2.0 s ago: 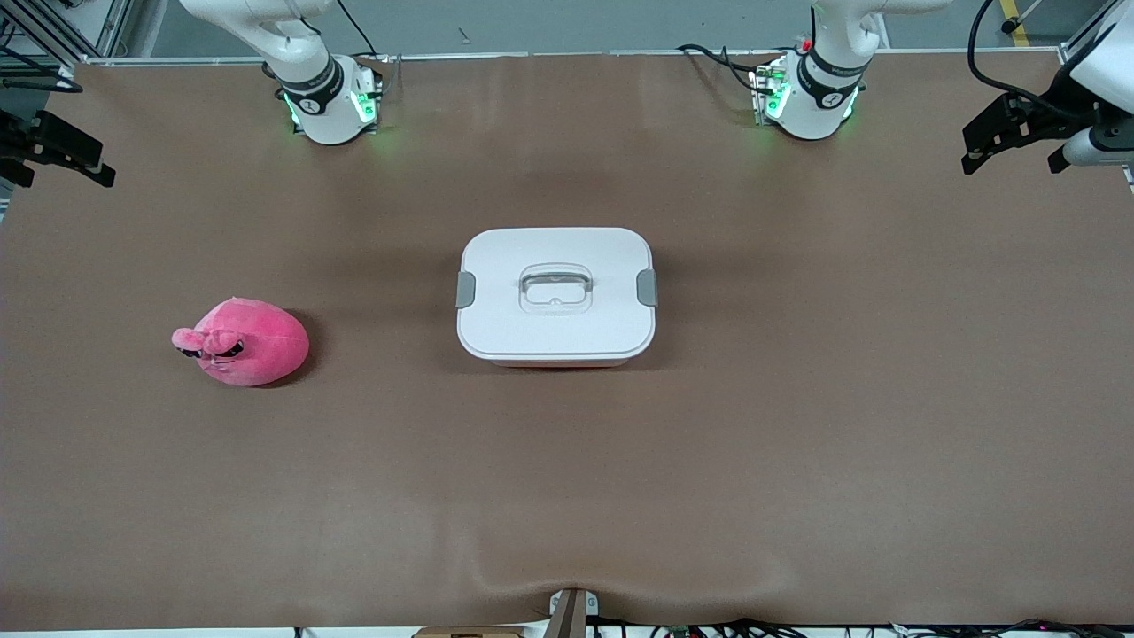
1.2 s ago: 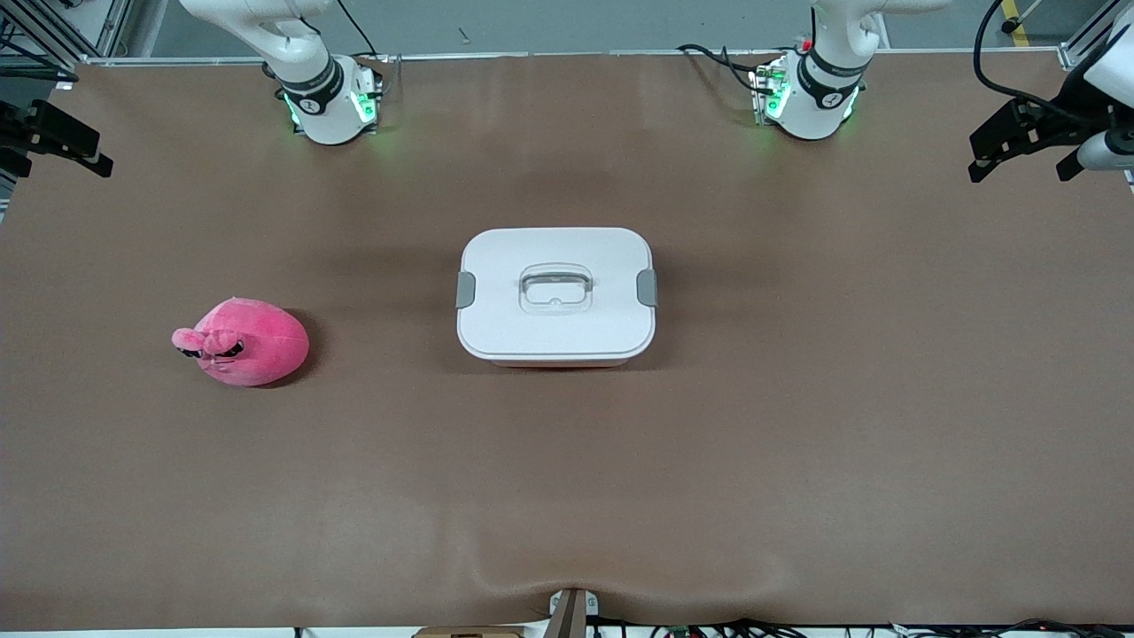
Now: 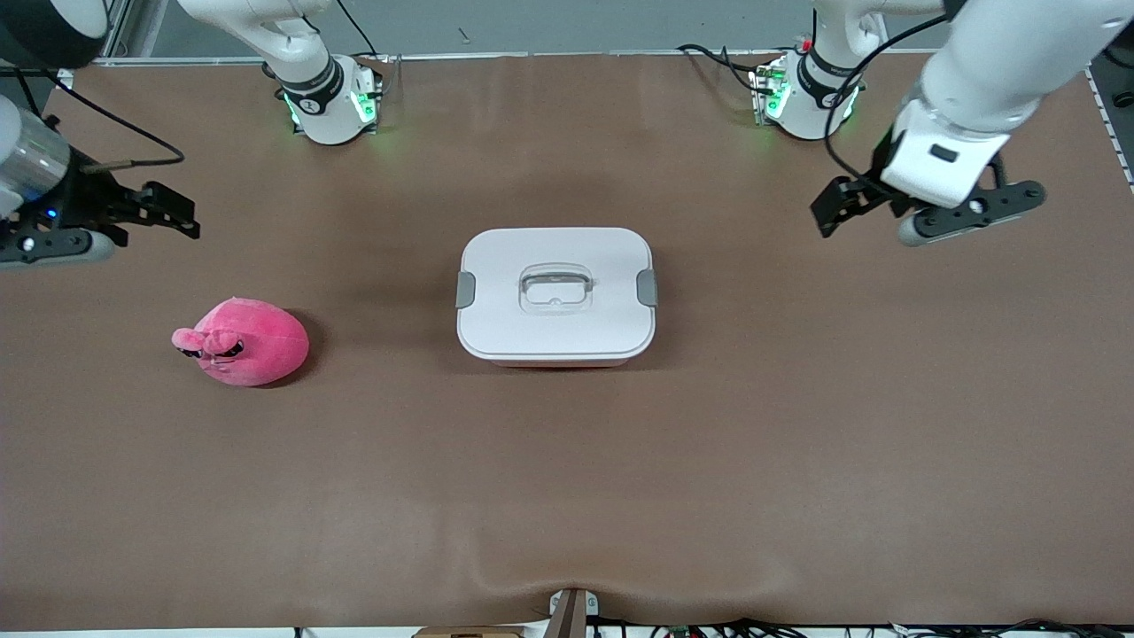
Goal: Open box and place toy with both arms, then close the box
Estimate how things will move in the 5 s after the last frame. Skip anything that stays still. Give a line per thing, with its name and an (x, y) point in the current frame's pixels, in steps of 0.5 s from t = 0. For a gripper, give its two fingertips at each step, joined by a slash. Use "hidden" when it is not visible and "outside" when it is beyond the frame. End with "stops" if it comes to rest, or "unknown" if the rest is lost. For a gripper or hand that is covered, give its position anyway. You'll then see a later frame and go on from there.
pink plush toy: (244, 342) (244, 342) (244, 342) (244, 342) (247, 342) (248, 343) (252, 340) (261, 334) (268, 328) (279, 331) (316, 330)
robot's left gripper: (823, 232)/(890, 213) (726, 244)/(778, 211) (631, 268)/(661, 222) (582, 273)/(599, 227) (568, 288)/(573, 243) (562, 296)/(562, 257) (558, 303)/(558, 272) (559, 296)/(559, 285) (558, 292)/(558, 288) (551, 281)/(551, 278) (557, 269)/(558, 265)
robot's right gripper: (128, 239)/(195, 232) (164, 282)/(224, 276) (173, 339)/(230, 333) (192, 346)/(234, 343) (194, 348)/(209, 345) (203, 346)/(205, 346) (197, 348)/(199, 348) (182, 333)/(185, 332) (217, 320)/(219, 319) (227, 317)/(229, 316) (279, 305)/(281, 304)

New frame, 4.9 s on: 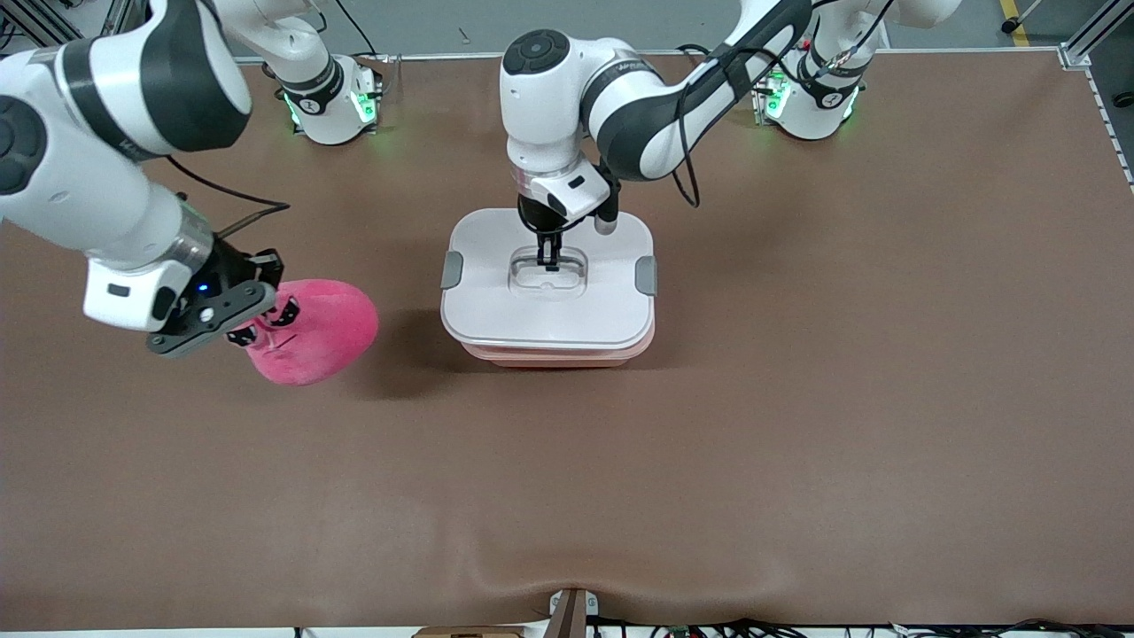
pink plush toy: (310, 331) (347, 324) (414, 290) (475, 253) (480, 268) (490, 270) (499, 277) (507, 286) (519, 295) (554, 299) (578, 301)
white box lid with grey handle: (547, 278) (618, 287) (694, 298) (787, 303) (852, 313) (860, 303) (866, 295) (874, 289) (879, 283) (864, 279) (831, 278)
robot's left gripper: (552, 269)/(552, 266) (623, 278)/(624, 274) (716, 296)/(717, 291) (804, 300)/(805, 296) (874, 313)/(877, 309) (871, 302)/(874, 299) (879, 297)/(882, 293) (894, 292)/(897, 289) (900, 289)/(903, 285) (895, 287)/(897, 284) (848, 284)/(851, 280)
robot's right gripper: (267, 308)/(270, 307) (318, 293)/(320, 291) (394, 255)/(396, 253) (471, 212)/(472, 211) (479, 219)/(479, 217) (493, 229)/(493, 227) (495, 234)/(495, 232) (499, 242)/(498, 240) (498, 249)/(497, 240) (484, 270)/(481, 224) (363, 295)/(385, 239)

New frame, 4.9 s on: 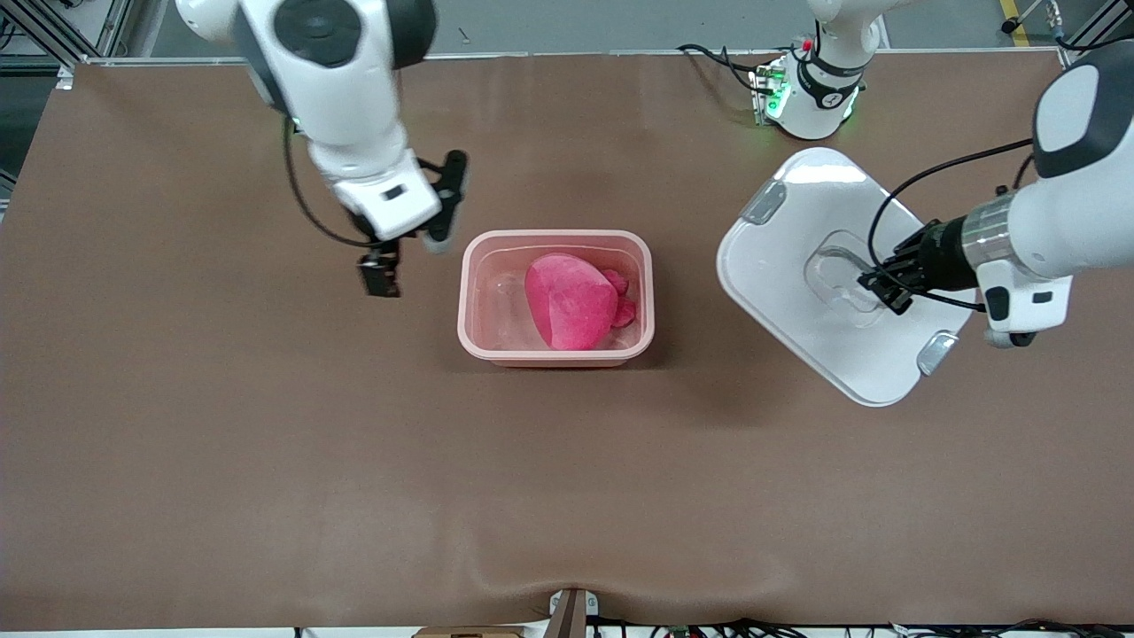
white box lid with grey handle: (845, 276) (765, 285) (689, 293) (639, 295) (594, 294) (578, 295) (566, 297) (561, 295) stops
robot's left gripper: (862, 283)/(864, 280) (780, 288)/(782, 284) (704, 296)/(704, 291) (640, 301)/(641, 297) (599, 287)/(599, 283) (578, 289)/(578, 286) (565, 285)/(565, 282) stops
robot's right gripper: (391, 292)/(408, 237) (235, 284)/(290, 237) (123, 274)/(195, 247) (76, 257)/(147, 257) (28, 236)/(98, 243) (53, 231)/(123, 234) (43, 233)/(114, 237) (34, 233)/(106, 239) stops

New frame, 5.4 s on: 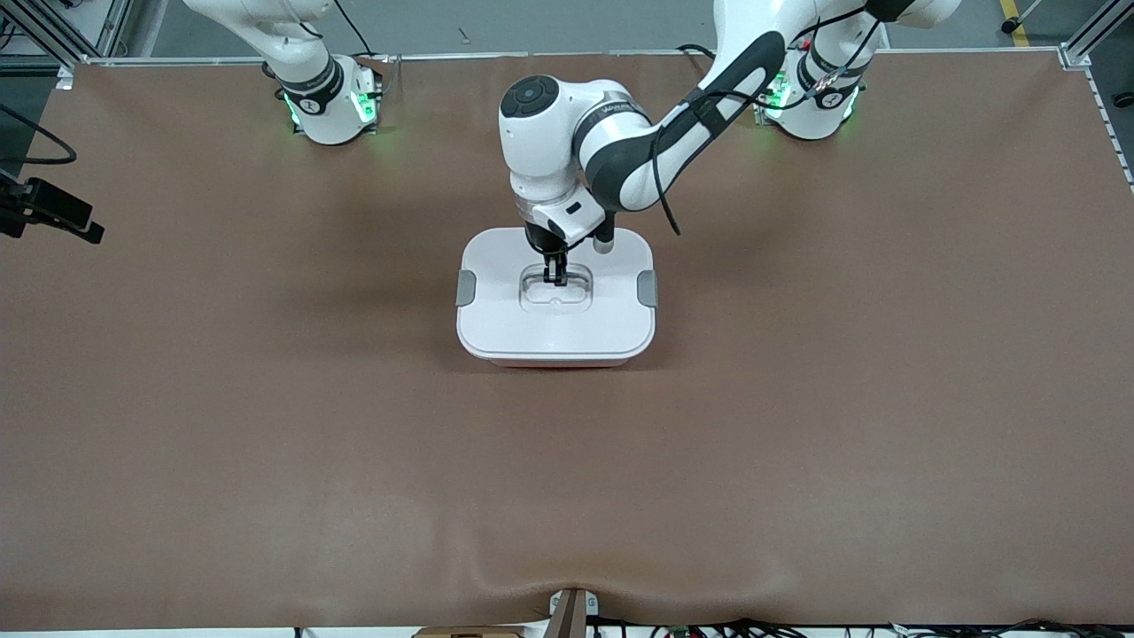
robot's left gripper: (560, 284)/(560, 281) (563, 288)/(564, 279) (560, 294)/(563, 255) (598, 282)/(607, 235) (669, 294)/(687, 241) (733, 326)/(762, 274) (787, 329)/(834, 287) (854, 300)/(921, 276) (911, 247)/(989, 238) (939, 191)/(1017, 187) (940, 187)/(1017, 183)

